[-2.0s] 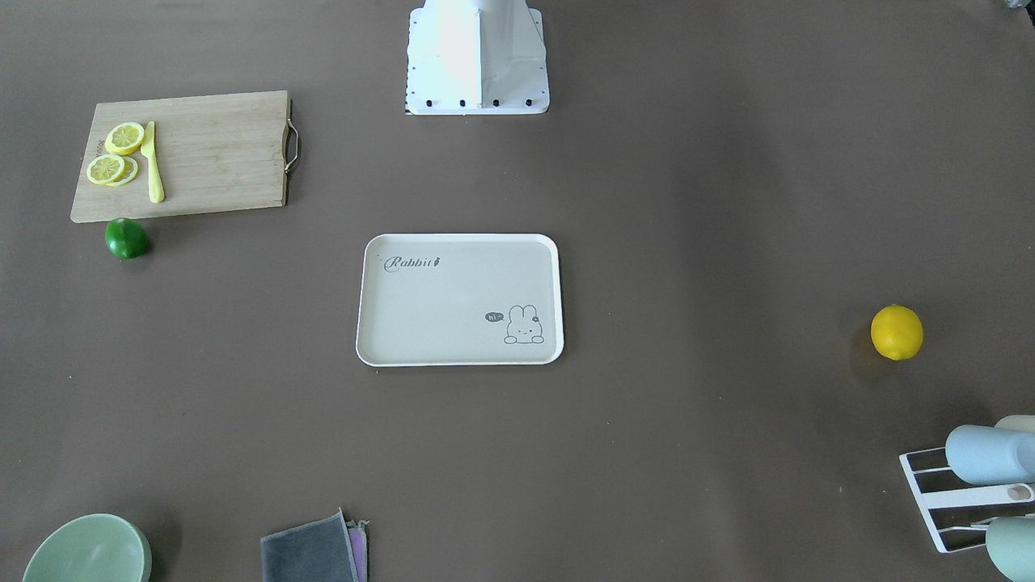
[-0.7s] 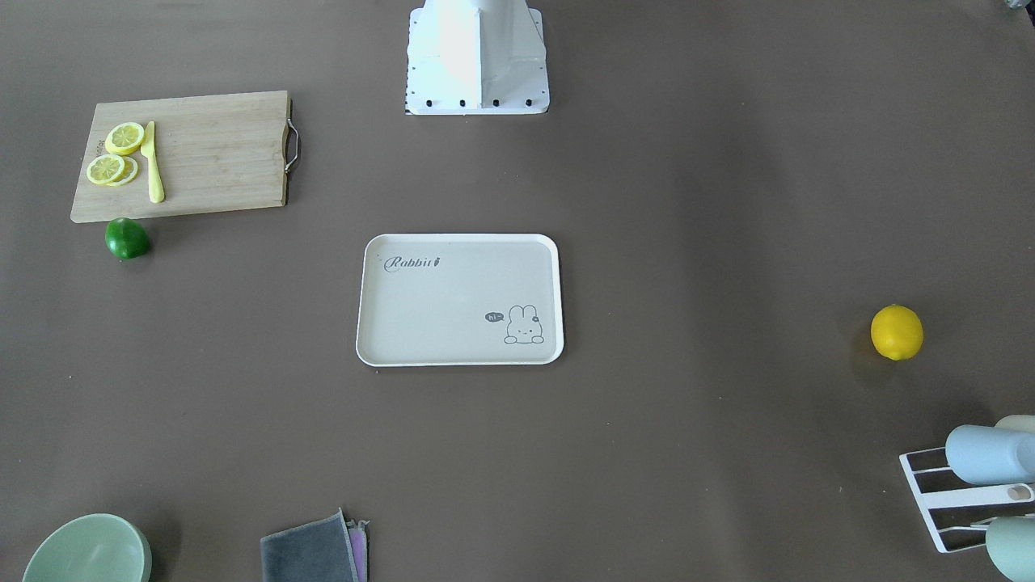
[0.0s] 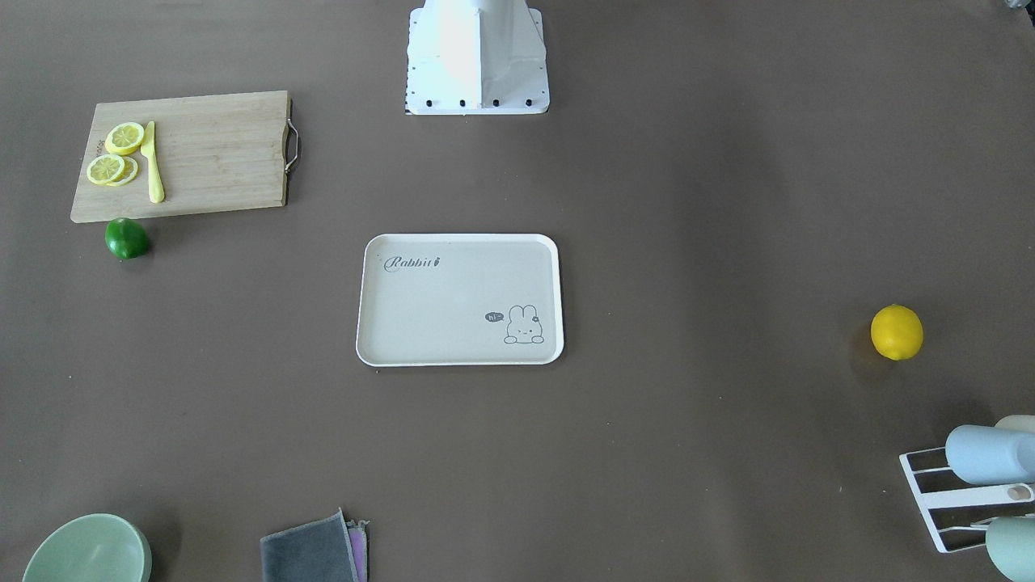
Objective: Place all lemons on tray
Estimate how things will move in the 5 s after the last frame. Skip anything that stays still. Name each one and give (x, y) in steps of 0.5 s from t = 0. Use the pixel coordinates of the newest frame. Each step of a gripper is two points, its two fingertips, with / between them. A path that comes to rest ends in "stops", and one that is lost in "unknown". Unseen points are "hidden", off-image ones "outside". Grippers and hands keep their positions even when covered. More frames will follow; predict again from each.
robot's left gripper: outside outside outside outside outside outside outside/(998, 221) outside/(984, 231) (1015, 250)/(955, 241) (1004, 250)/(944, 242) (1001, 250)/(941, 240)
robot's right gripper: outside outside outside outside outside outside (27, 247)/outside (114, 257)/(51, 273) (149, 263)/(91, 277) (159, 250)/(103, 264) (164, 233)/(110, 247)

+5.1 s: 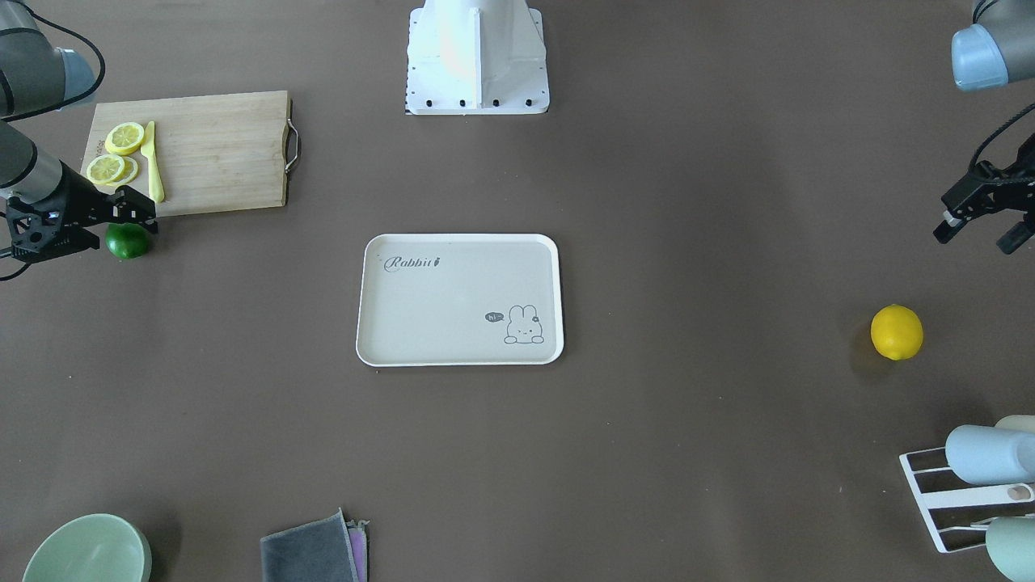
green lime: (126, 238) (128, 238) (144, 237) (163, 236) (206, 245) (250, 254) (283, 261) (293, 265) (308, 269) (332, 277) (363, 293)
yellow lemon: (896, 331) (896, 331) (896, 331) (896, 331) (896, 331) (896, 331) (896, 331) (896, 331) (893, 331) (852, 330) (746, 331)
robot's left gripper: (1001, 249)/(941, 239) (998, 250)/(938, 239) (969, 269)/(909, 257) (971, 309)/(905, 290) (978, 340)/(913, 316) (966, 352)/(903, 328) (950, 360)/(889, 339) (930, 354)/(872, 334) (929, 347)/(875, 328) (890, 336)/(852, 323) (821, 354)/(783, 343)
robot's right gripper: (162, 229)/(109, 243) (157, 229)/(123, 238) (168, 219)/(136, 229) (195, 226)/(163, 236) (249, 242)/(216, 250) (292, 248)/(258, 256) (315, 255)/(281, 262) (325, 260)/(291, 267) (337, 262)/(303, 270) (357, 268)/(323, 275) (394, 275)/(360, 282)

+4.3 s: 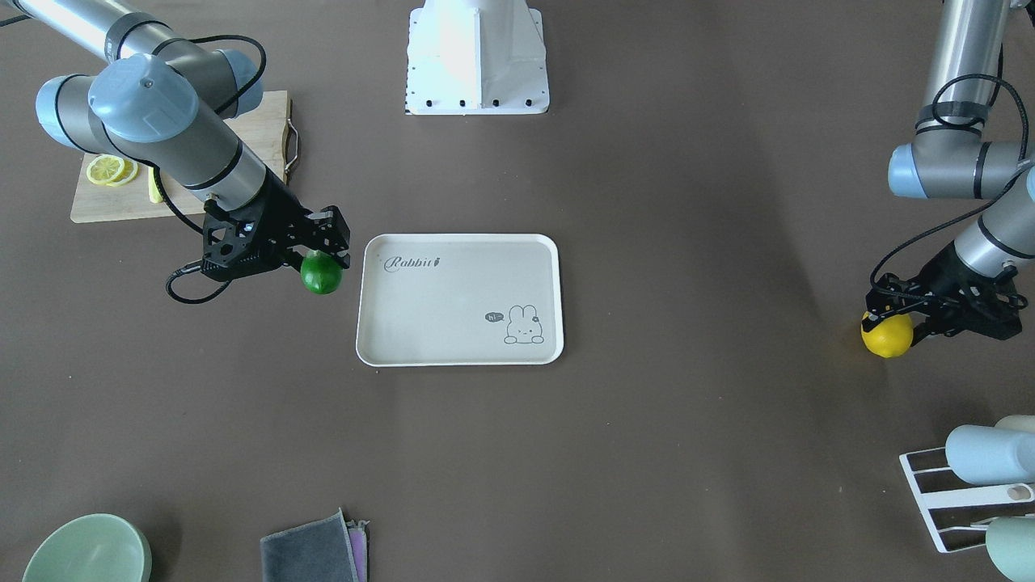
green lime: (322, 272) (352, 288) (383, 304) (408, 311) (423, 295) (437, 293) (437, 294) (428, 297) stops
yellow lemon: (888, 330) (782, 331) (676, 332) (589, 325) (548, 299) (517, 274) (504, 263) stops
robot's left gripper: (906, 341)/(866, 328) (855, 342)/(817, 329) (717, 359)/(676, 351) (601, 326)/(560, 321) (566, 304)/(525, 298) (531, 278)/(492, 272) (540, 271)/(484, 261) (672, 300)/(602, 285) (895, 329)/(816, 312) outside/(971, 296) outside
robot's right gripper: (351, 267)/(317, 274) (381, 268)/(346, 275) (418, 301)/(383, 307) (436, 309)/(402, 314) (450, 292)/(417, 297) (444, 300)/(389, 306) (373, 314)/(315, 322) (212, 311)/(152, 324) (76, 309)/(14, 319) outside outside

